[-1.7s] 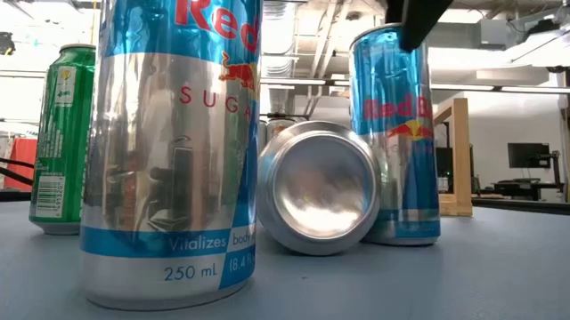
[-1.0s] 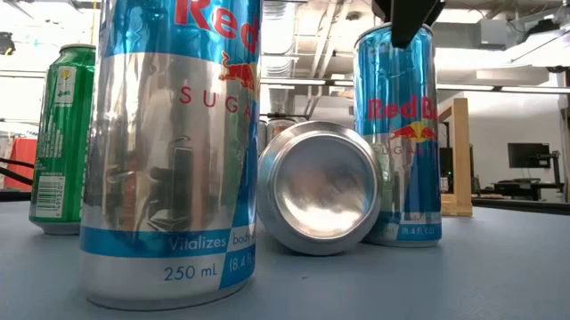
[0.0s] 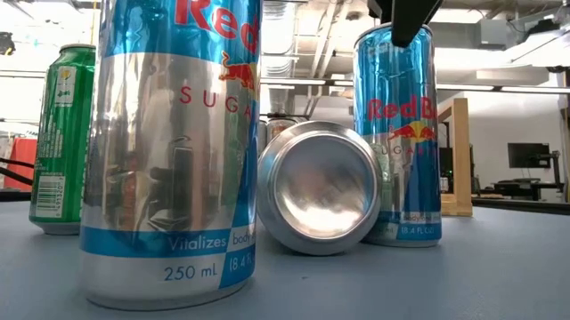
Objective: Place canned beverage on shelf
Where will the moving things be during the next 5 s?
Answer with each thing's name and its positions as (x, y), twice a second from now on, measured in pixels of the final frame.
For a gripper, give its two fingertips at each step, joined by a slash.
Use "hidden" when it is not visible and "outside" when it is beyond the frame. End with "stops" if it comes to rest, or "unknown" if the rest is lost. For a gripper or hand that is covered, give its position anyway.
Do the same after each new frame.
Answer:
blue and silver Red Bull can: (397, 135) (396, 137) (387, 92) (370, 107) (366, 145) (360, 167) hidden hidden hidden hidden hidden
robot's right gripper: (399, 47)/(387, 75) (393, 56)/(384, 74) (378, 28)/(372, 43) (364, 64)/(363, 72) (365, 108)/(363, 112) (357, 137)/(356, 138) (351, 135)/(350, 137) (349, 138)/(348, 140) (344, 135)/(344, 137) (342, 117)/(342, 119) (353, 51)/(350, 68)

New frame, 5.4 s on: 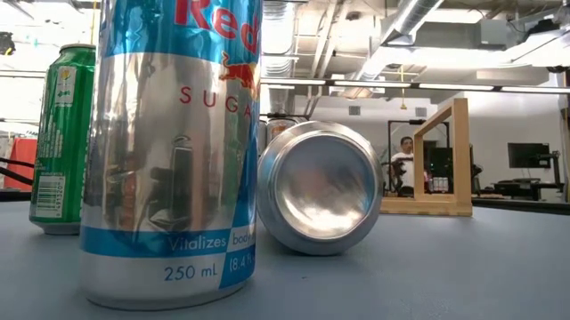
robot's right gripper: outside outside outside outside outside outside outside outside outside outside outside/(147, 31)

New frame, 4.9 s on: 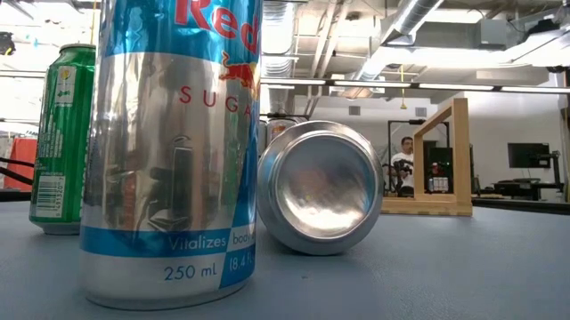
blue and silver Red Bull can: (174, 148) (168, 149) (175, 146) (178, 148) (175, 149) (239, 109) (303, 69) (344, 60) (349, 98) (355, 137) hidden
green soda can with silver base: (317, 188) (317, 188) (317, 188) (317, 188) (317, 188) (333, 188) (349, 189) (359, 189) stops
robot's right gripper: outside outside/(150, 37) outside outside outside outside outside (341, 24)/(345, 34) (357, 87)/(365, 92) (339, 116)/(348, 119) (345, 139)/(354, 140)

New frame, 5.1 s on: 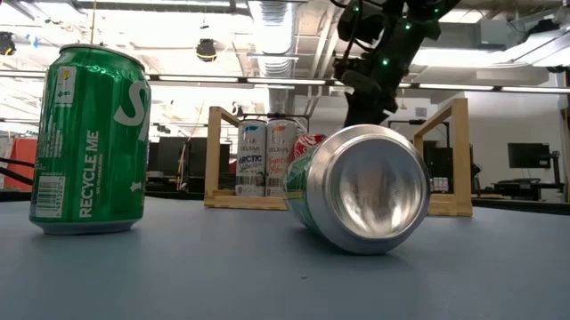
robot's right gripper: (342, 139)/(350, 141) (339, 138)/(348, 140) (338, 138)/(346, 140) (337, 138)/(347, 141) (339, 138)/(348, 142) (340, 138)/(349, 143) (343, 141)/(354, 147) (345, 130)/(358, 138) (376, 115)/(390, 120) (379, 158)/(384, 155) (365, 155)/(369, 153)

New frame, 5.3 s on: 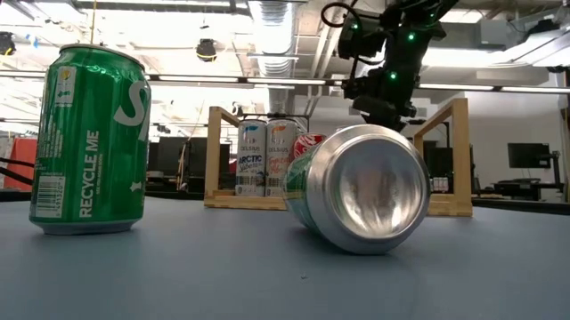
robot's right gripper: (368, 156)/(372, 155) (368, 160)/(372, 158) (360, 176)/(366, 174) (352, 170)/(359, 170) (348, 166)/(356, 166) (354, 141)/(361, 142) outside/(401, 8) outside outside outside outside

